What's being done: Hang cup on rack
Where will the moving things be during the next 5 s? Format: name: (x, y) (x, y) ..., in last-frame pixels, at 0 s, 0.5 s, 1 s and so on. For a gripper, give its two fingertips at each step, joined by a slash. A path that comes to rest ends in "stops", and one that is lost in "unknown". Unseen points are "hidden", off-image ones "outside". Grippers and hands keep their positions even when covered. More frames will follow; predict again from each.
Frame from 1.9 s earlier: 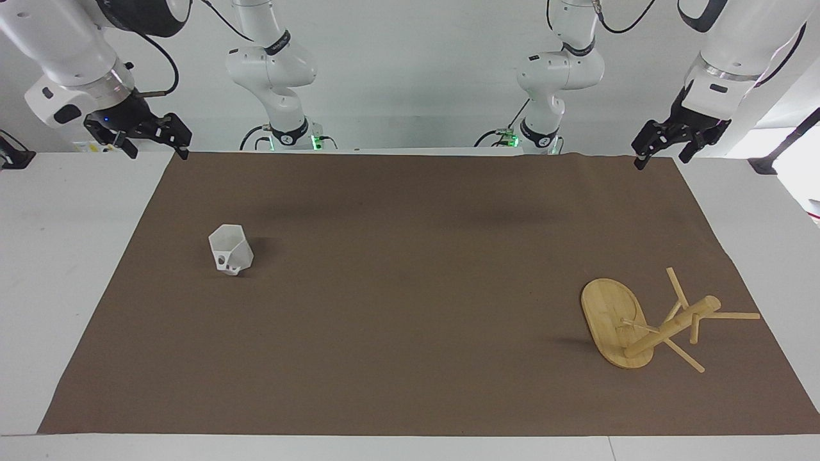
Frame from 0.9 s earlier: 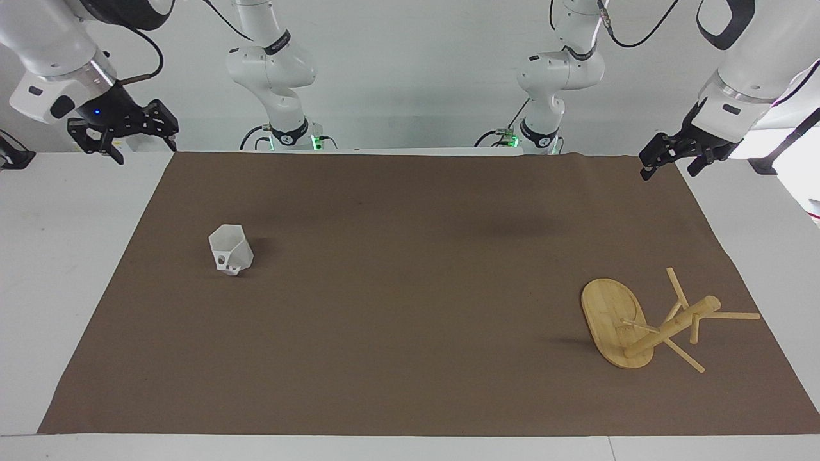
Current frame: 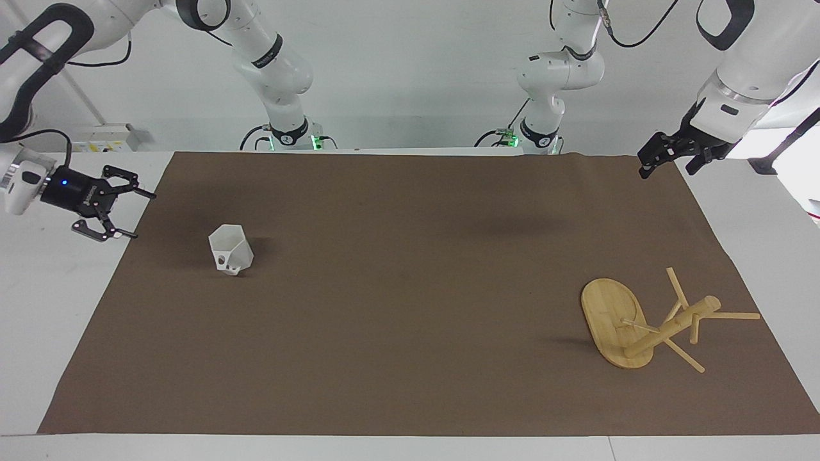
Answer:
white hexagonal cup: (231, 250) (231, 250) (231, 250) (231, 250) (231, 250) (231, 250) (234, 250) (255, 259) (330, 273) (429, 262) (480, 238)
robot's left gripper: (646, 174)/(690, 170) (646, 174)/(690, 170) (646, 174)/(690, 170) (646, 174)/(690, 170) (646, 174)/(690, 170) (646, 174)/(690, 169) (646, 174)/(690, 169) (646, 174)/(690, 169) (647, 174)/(691, 169) (640, 174)/(683, 170) (584, 181)/(629, 181)
robot's right gripper: (139, 237)/(155, 200) (173, 262)/(181, 229) (197, 266)/(203, 236) (216, 267)/(221, 238) (229, 268)/(233, 239) (234, 266)/(239, 238) (242, 264)/(246, 238) (263, 275)/(267, 251) (342, 292)/(347, 262) (445, 281)/(450, 252) (487, 254)/(491, 228)

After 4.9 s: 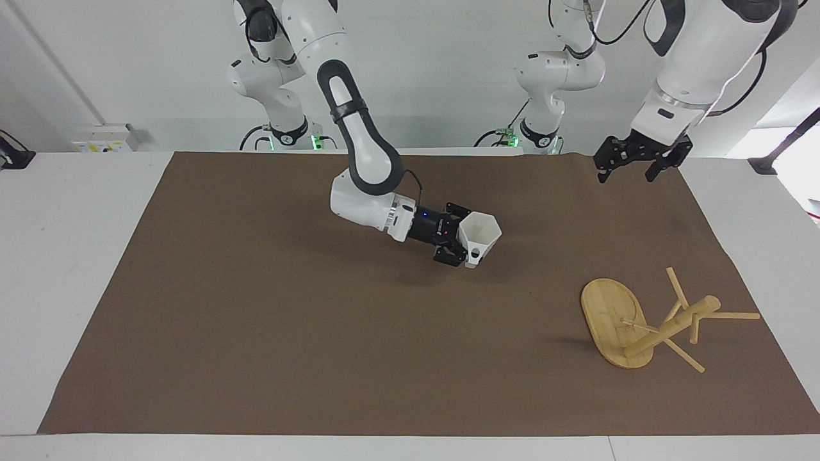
white hexagonal cup: (479, 238) (483, 237) (486, 234) (486, 235) (485, 237) (485, 241) (506, 259) (555, 273) (580, 293) (593, 308) (604, 315)
robot's left gripper: (605, 179)/(650, 177) (534, 193)/(577, 195) (501, 203)/(542, 206) (488, 228)/(516, 228) (497, 238)/(500, 238) (499, 242)/(502, 241) (519, 256)/(521, 256) (567, 268)/(569, 268) (591, 292)/(592, 292) (601, 302)/(602, 302) (607, 309)/(608, 309)
robot's right gripper: (482, 259)/(486, 232) (486, 256)/(489, 231) (490, 253)/(492, 228) (490, 253)/(492, 228) (488, 256)/(491, 231) (479, 262)/(484, 232) (420, 280)/(424, 248) (314, 270)/(316, 239) (240, 250)/(242, 216) (199, 217)/(215, 179) (212, 199)/(242, 167)

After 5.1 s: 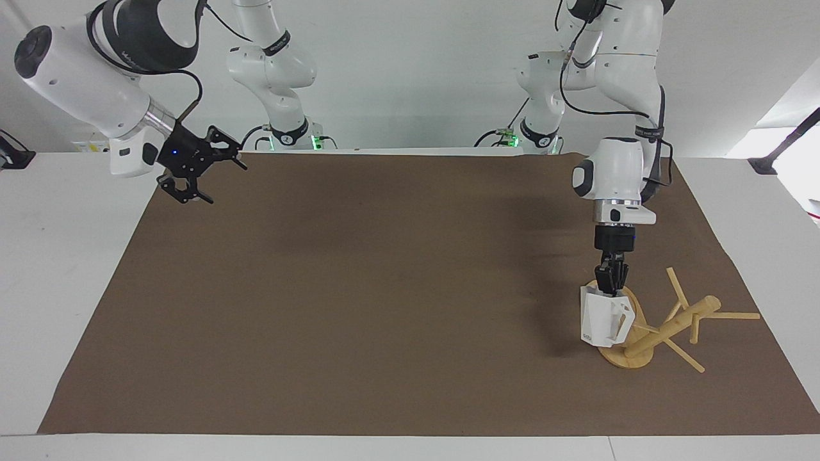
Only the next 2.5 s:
white hexagonal cup: (606, 316) (617, 322) (625, 335) stops
robot's left gripper: (611, 309)/(612, 309) (622, 312)/(623, 311) (621, 313)/(627, 308) (617, 259)/(629, 245) (631, 207)/(657, 190) (646, 182)/(685, 174)
robot's right gripper: (213, 200)/(244, 169) (164, 178)/(207, 159) (160, 141)/(208, 135) (159, 149)/(205, 148) (145, 152)/(191, 152) (140, 151)/(186, 152)

